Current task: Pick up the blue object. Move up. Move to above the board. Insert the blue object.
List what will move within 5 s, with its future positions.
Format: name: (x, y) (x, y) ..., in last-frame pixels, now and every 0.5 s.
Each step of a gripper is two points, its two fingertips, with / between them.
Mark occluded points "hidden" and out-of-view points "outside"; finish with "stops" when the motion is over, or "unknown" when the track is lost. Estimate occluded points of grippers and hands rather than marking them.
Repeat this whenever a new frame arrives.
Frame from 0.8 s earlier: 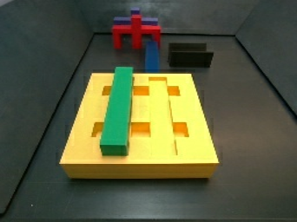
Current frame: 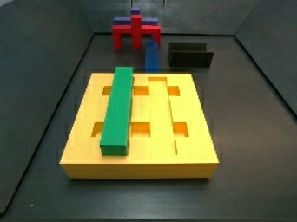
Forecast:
long blue block: (152, 59) (152, 59) (152, 59) (152, 59) (152, 59) (149, 59) (144, 60) (144, 60) (145, 60) (145, 49) (145, 27)
robot gripper: (131, 8)/(164, 9) (133, 33)/(166, 34) (133, 52)/(164, 53) (130, 58)/(161, 59) (130, 61)/(160, 62) (132, 62)/(157, 63) (136, 63)/(152, 64) (136, 64)/(152, 65) (136, 64)/(153, 65) (136, 51)/(154, 51) (136, 25)/(156, 25)

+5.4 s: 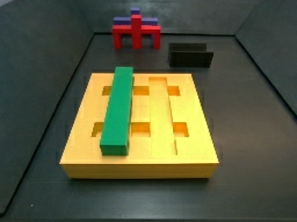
long blue block: hidden hidden hidden hidden hidden (145, 18) (153, 56) (156, 85) (158, 102) (164, 108) (168, 109)
robot gripper: outside outside outside outside outside outside (138, 54)/(169, 54) (142, 84)/(170, 84) (145, 99)/(171, 99) (150, 103)/(176, 103) (153, 105)/(179, 105)

